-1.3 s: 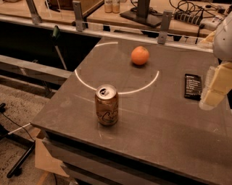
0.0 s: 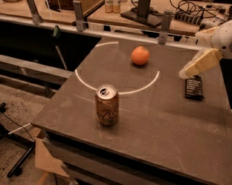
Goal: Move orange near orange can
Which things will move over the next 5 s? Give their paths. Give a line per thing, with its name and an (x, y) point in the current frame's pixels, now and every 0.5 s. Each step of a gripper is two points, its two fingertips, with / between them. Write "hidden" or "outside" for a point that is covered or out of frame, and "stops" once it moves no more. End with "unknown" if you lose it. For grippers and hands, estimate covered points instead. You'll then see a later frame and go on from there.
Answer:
orange: (140, 56) (140, 56) (140, 56) (140, 56) (140, 56) (140, 56) (140, 56) (140, 56) (143, 55) (155, 53) (167, 56)
robot gripper: (182, 75)/(196, 35) (176, 72)/(193, 35) (171, 71)/(190, 39) (164, 70)/(183, 44) (155, 71)/(173, 48) (148, 70)/(165, 47) (140, 68)/(157, 45) (136, 65)/(147, 49) (137, 64)/(147, 50) (150, 62)/(160, 48) (163, 66)/(173, 50)

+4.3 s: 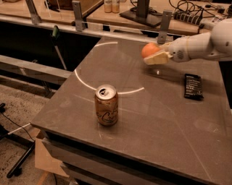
orange: (151, 52) (163, 55) (167, 59) (166, 64) (157, 76) (146, 90) (139, 100) (134, 108) (133, 110) (132, 112) (132, 112)
robot gripper: (145, 61)/(155, 48) (159, 65)/(169, 50) (163, 69)/(173, 53) (162, 74)/(171, 57) (152, 88)/(161, 69) (141, 104)/(151, 82) (134, 114)/(143, 92) (129, 121)/(138, 100) (128, 126)/(137, 98) (132, 130)/(140, 92) (144, 129)/(155, 82)

